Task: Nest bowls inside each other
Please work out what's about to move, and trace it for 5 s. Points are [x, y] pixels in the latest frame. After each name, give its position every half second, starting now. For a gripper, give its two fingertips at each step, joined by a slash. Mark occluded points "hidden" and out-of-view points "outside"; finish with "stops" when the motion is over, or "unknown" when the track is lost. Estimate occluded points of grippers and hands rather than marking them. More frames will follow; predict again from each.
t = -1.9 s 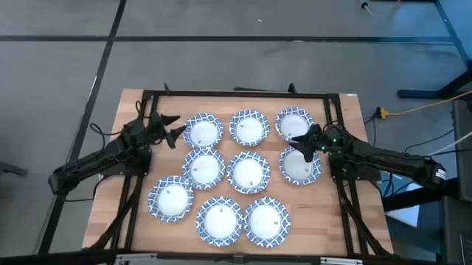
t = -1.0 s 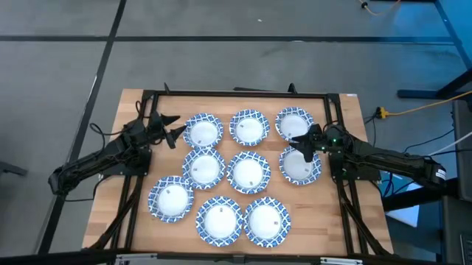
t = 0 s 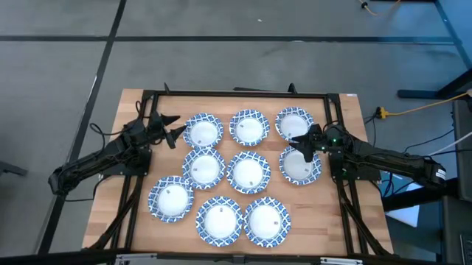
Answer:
blue patterned paper bowl: [203, 131] [203, 131] [203, 131] [203, 131] [203, 131] [203, 131] [203, 131] [203, 131] [203, 131] [201, 128] [199, 120]
robot's left gripper: [181, 117]/[187, 127] [181, 117]/[187, 127] [181, 117]/[187, 126] [178, 113]/[185, 121] [179, 111]/[184, 121] [194, 128]/[196, 138] [191, 132]/[192, 142] [190, 137]/[189, 148] [191, 139]/[189, 148] [191, 141]/[190, 144] [189, 134]/[189, 134]
robot's right gripper: [290, 144]/[292, 139] [290, 140]/[293, 135] [291, 136]/[295, 131] stops

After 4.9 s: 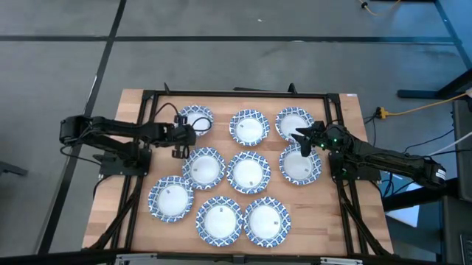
blue patterned paper bowl: [195, 121] [211, 115] [211, 142] [211, 159] [209, 160] [207, 159] stops
robot's left gripper: [188, 135]/[188, 135] [206, 130]/[206, 130] [208, 162]/[208, 162] [204, 177]/[204, 177] [204, 177]/[204, 178] [199, 174]/[199, 179] [205, 169]/[205, 176] [214, 145]/[215, 152] [199, 134]/[202, 140] [193, 131]/[197, 137] [193, 131]/[196, 137]
robot's right gripper: [292, 134]/[296, 129] [293, 132]/[298, 127] [293, 132]/[297, 128] [293, 134]/[297, 129] [293, 134]/[297, 129] [293, 134]/[297, 129] [293, 134]/[297, 129] [292, 131]/[297, 127] [291, 129]/[294, 124] [285, 130]/[287, 122] [264, 139]/[265, 130]

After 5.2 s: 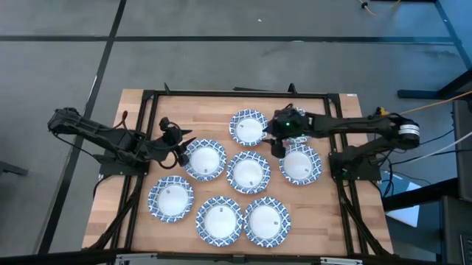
blue patterned paper bowl: [249, 127] [249, 127] [249, 127] [250, 127] [250, 126] [248, 126] [235, 128] [223, 133] [211, 152] [202, 158] [202, 159]
robot's right gripper: [262, 141]/[263, 132] [260, 143]/[260, 136] [260, 145]/[260, 140] [257, 143]/[257, 139] [255, 144]/[255, 136] [256, 145]/[255, 140] [244, 135]/[244, 135] [228, 150]/[228, 150] [219, 168]/[219, 168] [210, 176]/[209, 175] [211, 177]/[209, 172]

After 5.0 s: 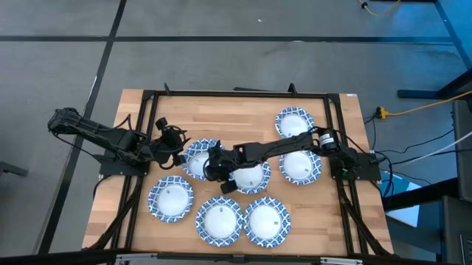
robot's left gripper: [187, 131]/[190, 138] [186, 131]/[189, 138] [189, 147]/[191, 153] [189, 149]/[191, 155] [177, 162]/[178, 168] [170, 174]/[171, 180] [170, 175]/[171, 181] [170, 176]/[171, 182] [167, 175]/[168, 181] [169, 173]/[170, 179] [171, 173]/[172, 179]
robot's right gripper: [211, 177]/[209, 172] [212, 174]/[208, 163] [225, 180]/[221, 170] [244, 167]/[242, 156] [252, 161]/[252, 150] [252, 158]/[253, 147] [254, 168]/[254, 157] [260, 166]/[259, 156] [264, 163]/[263, 152] stops

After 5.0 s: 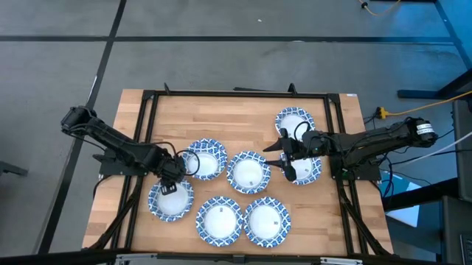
blue patterned paper bowl: [170, 199] [170, 199] [170, 201] [181, 194] [194, 178] [203, 159] [206, 153] [205, 156] stops
robot's left gripper: [171, 173]/[172, 179] [171, 176]/[173, 182] [170, 183]/[170, 184] [174, 184]/[174, 184] [182, 159]/[182, 159] [194, 146]/[194, 146] [192, 144]/[192, 144] [191, 146]/[192, 147] [188, 137]/[193, 142] [193, 121]/[198, 126] [192, 120]/[197, 125]
robot's right gripper: [264, 163]/[263, 152] [264, 163]/[263, 152] [264, 163]/[263, 152] [265, 164]/[264, 153] [265, 164]/[264, 153] [265, 164]/[264, 153] [265, 164]/[264, 153] [265, 164]/[264, 153] [266, 158]/[267, 147] [284, 144]/[286, 135] [288, 132]/[293, 124]

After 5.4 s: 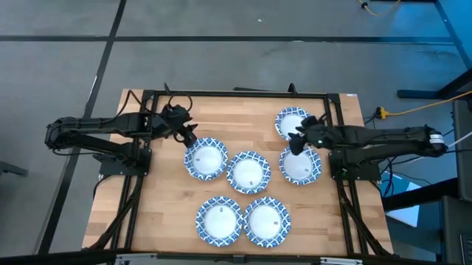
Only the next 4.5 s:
blue patterned paper bowl: [294, 124] [294, 124] [294, 124] [294, 124] [294, 124] [294, 122] [293, 121] [293, 124] [287, 124] [276, 122]
robot's right gripper: [288, 134]/[295, 129] [282, 136]/[289, 131] [283, 140]/[290, 134] [283, 142]/[289, 136] [285, 142]/[287, 139] [283, 145]/[287, 141] [281, 143]/[286, 138] [279, 140]/[284, 134] [281, 139]/[283, 137] [272, 134]/[272, 133]

